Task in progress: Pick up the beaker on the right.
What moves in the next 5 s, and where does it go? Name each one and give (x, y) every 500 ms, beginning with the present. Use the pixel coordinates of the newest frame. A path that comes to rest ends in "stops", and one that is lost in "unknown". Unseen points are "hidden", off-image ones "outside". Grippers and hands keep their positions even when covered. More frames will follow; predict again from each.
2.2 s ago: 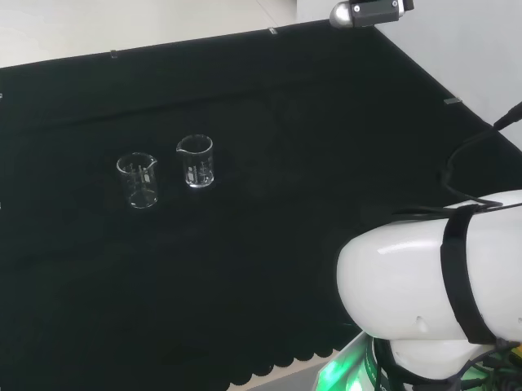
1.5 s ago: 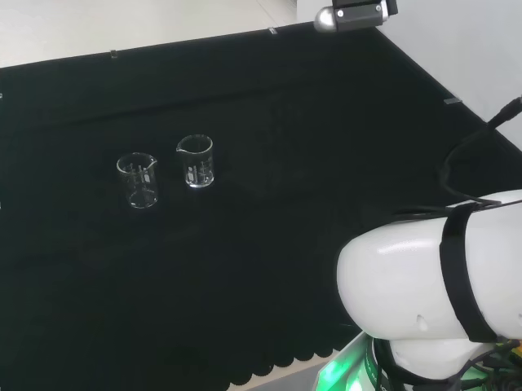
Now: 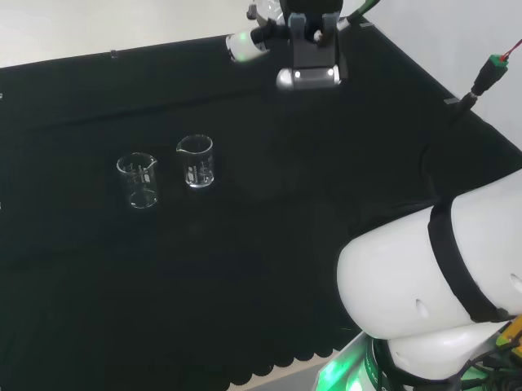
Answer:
robot's hand: (249, 19) (253, 45) (258, 71) (252, 86) (243, 86) (234, 98) (229, 106) (221, 111) (214, 120) (212, 130) (209, 133)

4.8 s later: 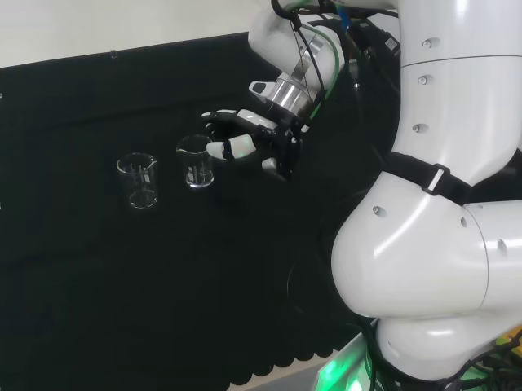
robot's hand: (210, 131) (208, 136) (205, 138) (206, 138) (205, 136) (206, 143) (202, 146) (200, 148) (197, 148) (193, 149) (194, 151)

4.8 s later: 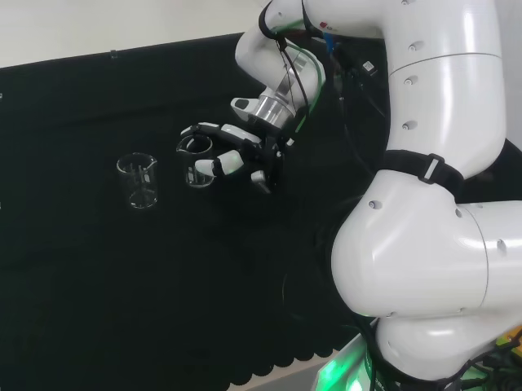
clear glass beaker: (197, 161) (197, 161) (197, 161) (197, 161) (195, 162) (198, 162) (202, 160) (206, 155) stops
robot's hand: (193, 151) (194, 153) (190, 153) (187, 156) (185, 156) (182, 152) (191, 152) (190, 148) (187, 147) (182, 147) (184, 149)

